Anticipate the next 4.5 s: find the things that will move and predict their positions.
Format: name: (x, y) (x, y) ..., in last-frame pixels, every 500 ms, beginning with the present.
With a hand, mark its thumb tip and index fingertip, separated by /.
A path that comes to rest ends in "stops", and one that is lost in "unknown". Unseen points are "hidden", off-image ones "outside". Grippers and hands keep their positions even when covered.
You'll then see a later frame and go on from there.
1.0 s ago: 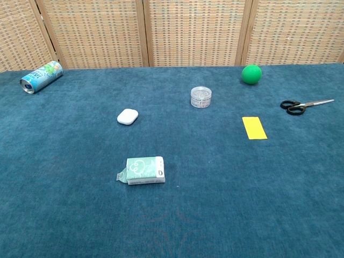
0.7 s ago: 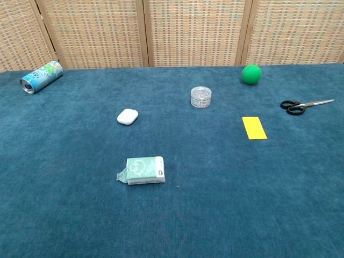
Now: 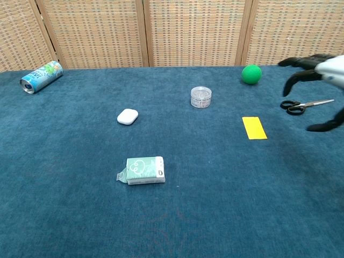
yellow tape strip: (254, 128) (254, 128) (254, 128) (254, 128) (255, 123) (255, 122) (254, 123) (253, 124) (260, 97) (300, 53)
five-fingered robot hand: (308, 129)/(285, 95) (277, 132)/(259, 109) (261, 142)/(248, 123) (257, 142)/(246, 124) (258, 123)/(249, 105) (262, 122)/(253, 106) (264, 124)/(264, 118) (263, 125)/(266, 122) (271, 90)/(273, 88) (314, 43)/(317, 41)

